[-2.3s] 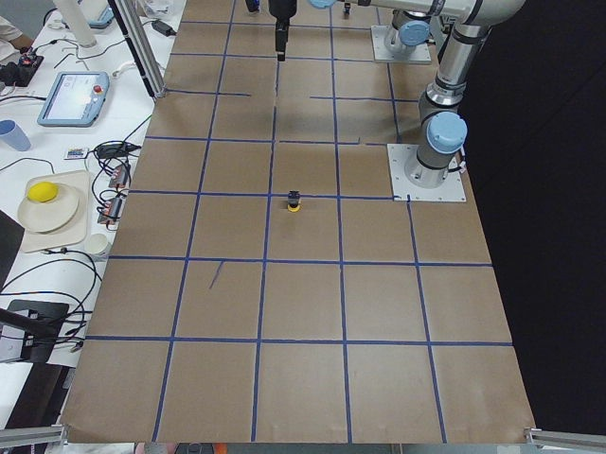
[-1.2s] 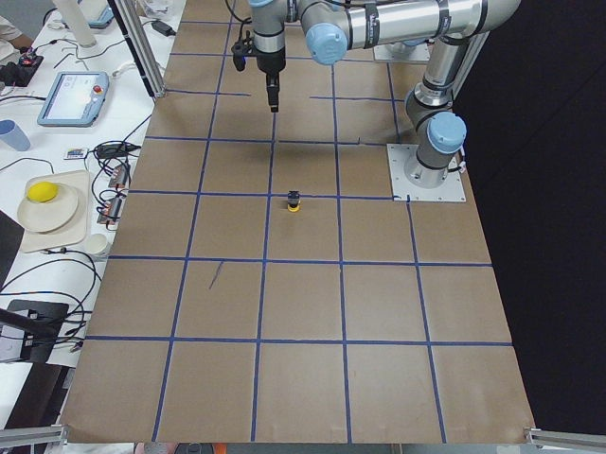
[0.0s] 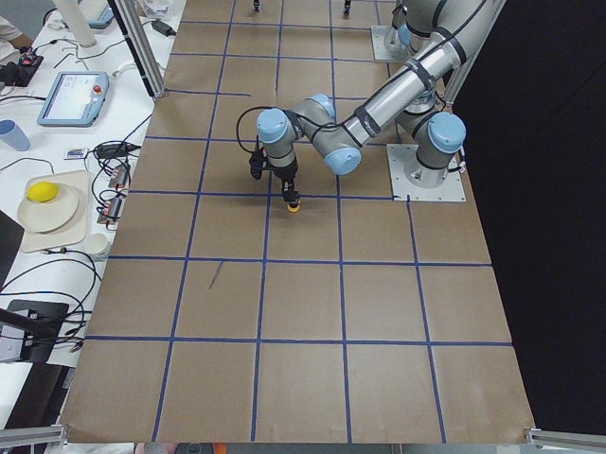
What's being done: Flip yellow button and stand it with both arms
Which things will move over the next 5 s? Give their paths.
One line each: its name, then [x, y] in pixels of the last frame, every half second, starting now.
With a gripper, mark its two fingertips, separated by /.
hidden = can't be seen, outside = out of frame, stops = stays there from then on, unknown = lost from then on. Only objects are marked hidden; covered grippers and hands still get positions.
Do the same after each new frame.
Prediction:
yellow button with black body: [294, 201] [294, 201] [293, 200] [285, 184] [281, 145] hidden hidden [287, 17] hidden hidden hidden
robot's left gripper: [293, 202]/[293, 180] [296, 207]/[295, 188] [296, 203]/[296, 195] [289, 186]/[290, 178] [284, 143]/[285, 134] [285, 100]/[286, 91] [286, 73]/[285, 63] [287, 50]/[286, 40] [293, 4]/outside outside outside

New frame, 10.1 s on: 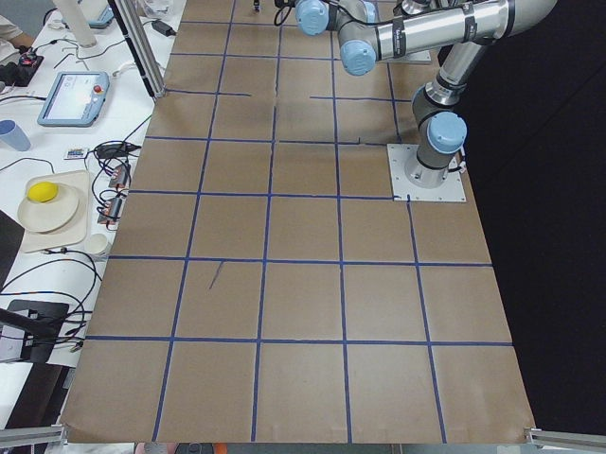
robot's left gripper: outside outside [288, 30]/[285, 2] [269, 56]/[268, 35] [266, 65]/[268, 47] [274, 68]/[275, 50] stops
robot's right gripper: outside outside outside outside outside outside [292, 4]/[291, 1] [292, 5]/[292, 2] [293, 5]/[293, 3] [294, 4]/outside outside

